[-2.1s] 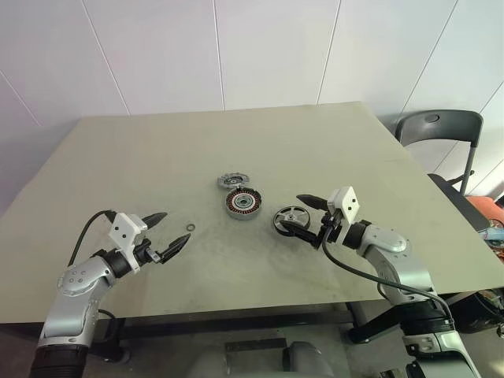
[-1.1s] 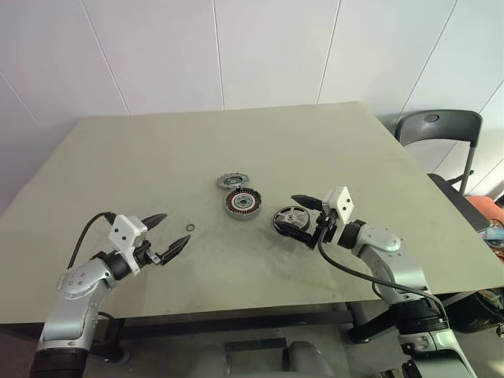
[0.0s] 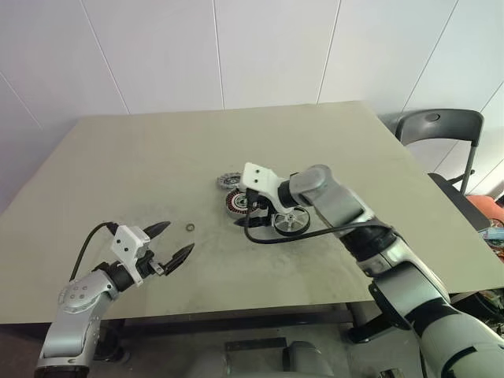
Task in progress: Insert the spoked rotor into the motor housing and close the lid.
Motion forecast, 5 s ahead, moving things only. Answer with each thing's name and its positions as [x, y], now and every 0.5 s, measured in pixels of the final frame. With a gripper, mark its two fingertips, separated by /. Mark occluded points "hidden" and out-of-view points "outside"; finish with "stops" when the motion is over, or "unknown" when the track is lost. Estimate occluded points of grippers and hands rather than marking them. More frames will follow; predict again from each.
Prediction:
motor housing with copper coils: [243, 203] [241, 203] [235, 205] [237, 206] [237, 207] [232, 208] [234, 227] [226, 246] stops
round grey motor lid: [233, 180] [232, 180] [224, 182] [225, 182] [224, 183] [217, 191] [213, 215] [206, 222] stops
small metal washer: [191, 228] [188, 228] [183, 229] [183, 229] [182, 229] [180, 230] [180, 230] [180, 230] [181, 230] stops
spoked rotor: [291, 220] [289, 220] [283, 220] [283, 220] [282, 220] [280, 220] [280, 220] [280, 220] [281, 220] stops
left gripper: [171, 222]/[194, 243] [170, 232]/[194, 252] [168, 233]/[192, 254] [169, 229]/[194, 250] [171, 223]/[197, 244] [172, 223]/[198, 243] [170, 225]/[196, 247] [170, 226]/[196, 249] [165, 226]/[191, 247] [156, 223]/[183, 241] [152, 215]/[178, 225]
right gripper: [246, 197]/[234, 223] [236, 200]/[228, 230] [235, 193]/[230, 219] [236, 199]/[232, 221] [236, 205]/[233, 223] [235, 211]/[232, 223] [241, 234]/[237, 246] [236, 250]/[231, 264] [240, 229]/[235, 252] [249, 202]/[246, 235] [258, 214]/[260, 250]

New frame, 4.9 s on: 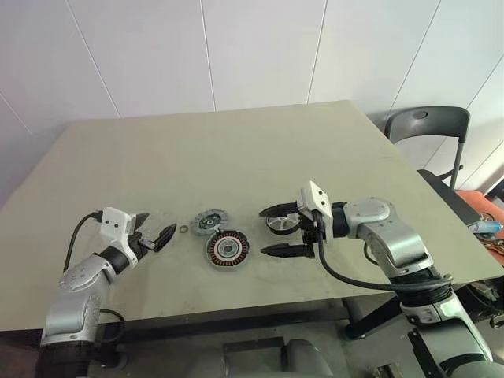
left gripper: [150, 213]/[176, 224] [161, 221]/[185, 232] [167, 217]/[190, 230] [176, 216]/[195, 228] [182, 215]/[197, 225] [182, 233]/[184, 235] [176, 230]/[178, 232] [140, 228]/[142, 230] [167, 211]/[180, 220] [170, 213]/[191, 227] [174, 212]/[194, 225]

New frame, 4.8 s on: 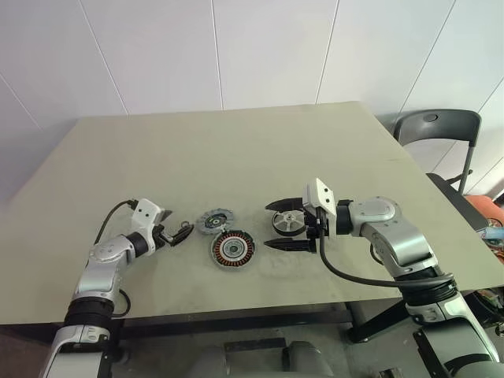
small metal washer: [185, 224] [187, 224] [185, 224] [176, 222] [209, 213] [235, 221] [236, 231] [237, 241] [237, 245] stops
left gripper: [173, 211]/[194, 224] [175, 213]/[195, 227] [179, 217]/[191, 226] [174, 217]/[180, 224] [207, 208]/[211, 217] [235, 217]/[239, 224] [237, 226]/[240, 234] [239, 235]/[242, 244] [239, 236]/[242, 249] [236, 230]/[242, 251] [230, 217]/[238, 244]

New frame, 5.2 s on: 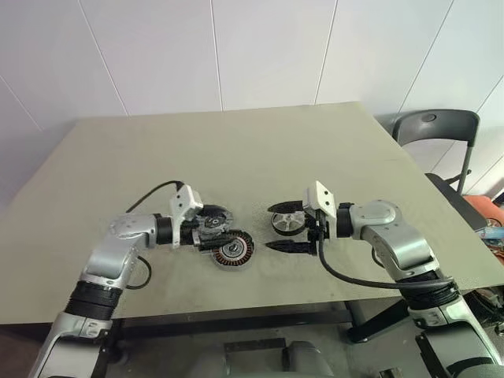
left gripper: [227, 209]/[236, 239] [183, 205]/[202, 226] [185, 213]/[206, 235] [185, 219]/[206, 239] [179, 227]/[200, 247] [172, 234]/[193, 253] [170, 234]/[191, 254] [169, 233]/[191, 253] [174, 226]/[196, 247] [179, 223]/[200, 246] [180, 223]/[201, 246]
right gripper: [267, 209]/[265, 244] [243, 217]/[241, 235] [232, 230]/[233, 237] [233, 241]/[233, 245] [226, 236]/[228, 240] [231, 240]/[232, 243] [226, 239]/[226, 242] [215, 237]/[216, 241] [229, 237]/[229, 240] [217, 239]/[218, 243] [225, 241]/[226, 245]

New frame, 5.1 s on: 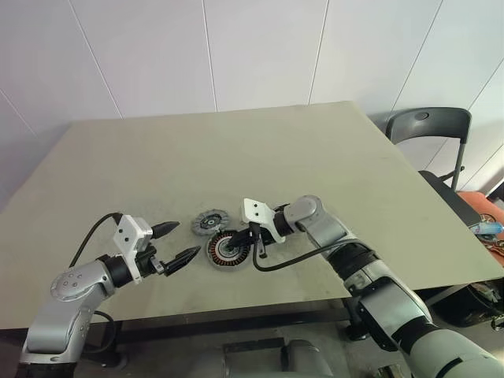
left gripper: [180, 223]/[201, 246] [180, 225]/[200, 250] [178, 229]/[199, 253] [177, 229]/[197, 253] [169, 226]/[191, 248] stops
right gripper: [228, 242]/[228, 245] [222, 235]/[225, 239] [219, 240]/[220, 244] [220, 236]/[221, 240] [230, 210]/[231, 214] [228, 212]/[227, 221] [225, 214]/[224, 229] [222, 224]/[222, 234] [224, 235]/[224, 239] [226, 240]/[227, 244] [244, 209]/[245, 212]

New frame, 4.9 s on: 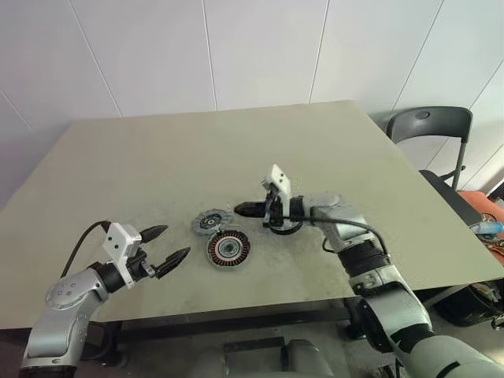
spoked rotor: [285, 220] [285, 220] [285, 220] [285, 220] [285, 220] [269, 225] [254, 230] [237, 232] [230, 242] [226, 245] [228, 247]
right gripper: [234, 208]/[235, 211] [282, 213]/[285, 215] [298, 215]/[311, 225] [295, 214]/[309, 228] [291, 215]/[303, 229] [277, 221]/[287, 233] [264, 228]/[271, 236] [249, 231]/[254, 237] [240, 240]/[246, 244] [235, 241]/[243, 248] [233, 232]/[246, 246]

